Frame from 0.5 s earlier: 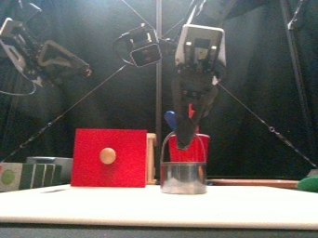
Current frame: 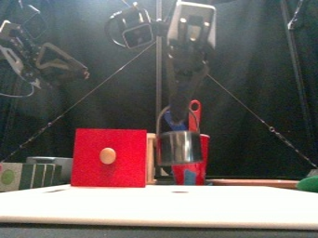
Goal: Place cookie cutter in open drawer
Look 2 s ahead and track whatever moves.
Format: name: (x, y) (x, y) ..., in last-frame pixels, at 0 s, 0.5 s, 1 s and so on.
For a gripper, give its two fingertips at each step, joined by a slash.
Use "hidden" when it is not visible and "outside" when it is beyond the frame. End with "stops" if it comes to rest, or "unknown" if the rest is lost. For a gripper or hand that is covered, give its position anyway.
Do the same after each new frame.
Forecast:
metal cookie cutter: (179, 140) (151, 134) (122, 129) (120, 142) hidden
robot's left gripper: (85, 81)/(79, 70) (84, 80)/(78, 69) (83, 84)/(78, 75) (75, 94)/(70, 86) (71, 98)/(65, 90)
robot's right gripper: (168, 121)/(168, 124) (133, 76)/(135, 79) (116, 110)/(118, 112) (112, 125)/(114, 126) (112, 136)/(114, 137)

